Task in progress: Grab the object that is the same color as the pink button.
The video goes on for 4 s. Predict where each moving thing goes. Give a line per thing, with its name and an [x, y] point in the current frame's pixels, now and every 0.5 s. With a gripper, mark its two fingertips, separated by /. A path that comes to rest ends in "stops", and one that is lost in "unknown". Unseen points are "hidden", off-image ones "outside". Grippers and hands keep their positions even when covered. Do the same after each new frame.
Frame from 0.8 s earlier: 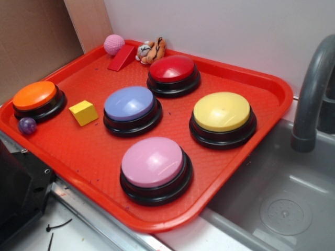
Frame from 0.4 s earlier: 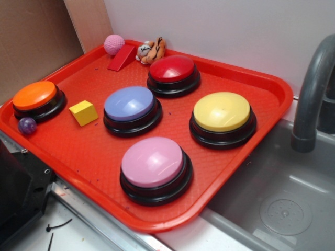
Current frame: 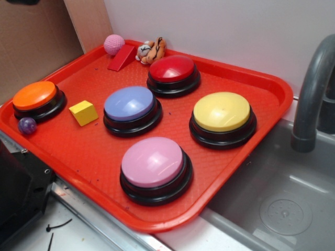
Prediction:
pink dimpled ball: [114, 45] [114, 45] [114, 45] [114, 45] [114, 45] [112, 46] [110, 48] [75, 11] [65, 1]
robot's right gripper: outside [39, 16]/[79, 5] [67, 36]/[97, 16] [87, 46]/[111, 25] [96, 45]/[117, 29] [106, 44]/[117, 37] [103, 39]/[110, 34] [69, 2]/outside outside

